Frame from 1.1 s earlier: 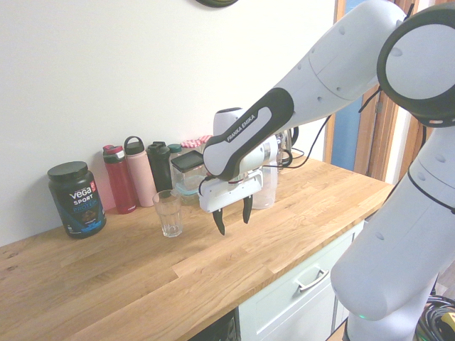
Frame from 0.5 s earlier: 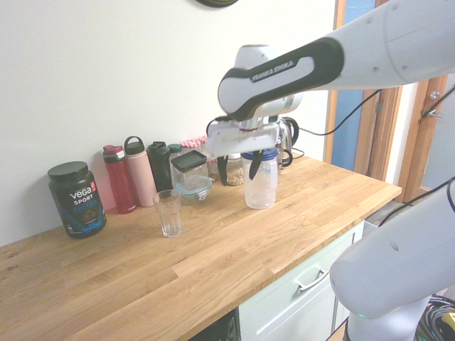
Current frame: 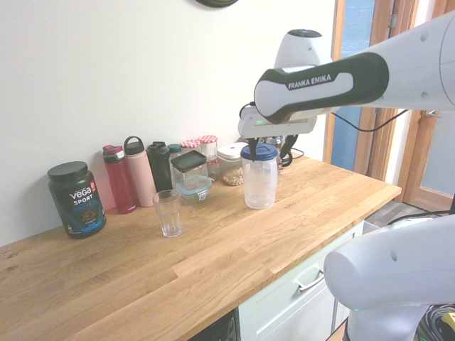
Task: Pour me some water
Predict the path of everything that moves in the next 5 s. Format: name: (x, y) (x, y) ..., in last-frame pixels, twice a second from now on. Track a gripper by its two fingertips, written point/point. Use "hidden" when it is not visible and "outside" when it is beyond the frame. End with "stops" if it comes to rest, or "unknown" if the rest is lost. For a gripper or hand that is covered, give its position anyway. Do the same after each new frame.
clear pitcher with blue lid: (259, 177) (259, 177) (259, 177) (259, 177) (259, 177) (256, 173) (251, 152) (233, 154) (212, 172) (205, 178) (205, 177)
robot gripper: (254, 161)/(282, 158) (261, 170)/(286, 167) (258, 173)/(282, 169) (256, 172)/(278, 167) (260, 172)/(275, 168) (260, 168)/(272, 163) (257, 145)/(270, 140) (243, 141)/(253, 134) (221, 155)/(226, 148) (209, 161)/(212, 153) (205, 160)/(206, 153)

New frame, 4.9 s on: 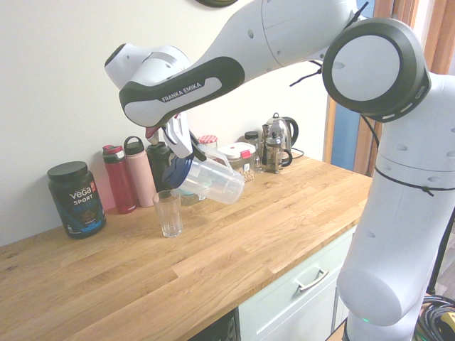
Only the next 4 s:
clear pitcher with blue lid: (205, 177) (204, 180) (211, 175) (221, 168) (230, 163) (242, 169) (250, 166) (252, 168) (253, 175)
robot gripper: (205, 160)/(206, 153) (205, 159)/(206, 153) (215, 154)/(217, 147) (228, 147)/(231, 140) (241, 143)/(245, 136) (255, 157)/(261, 149) (262, 163)/(271, 156) (264, 167)/(272, 160) (266, 174)/(274, 167)

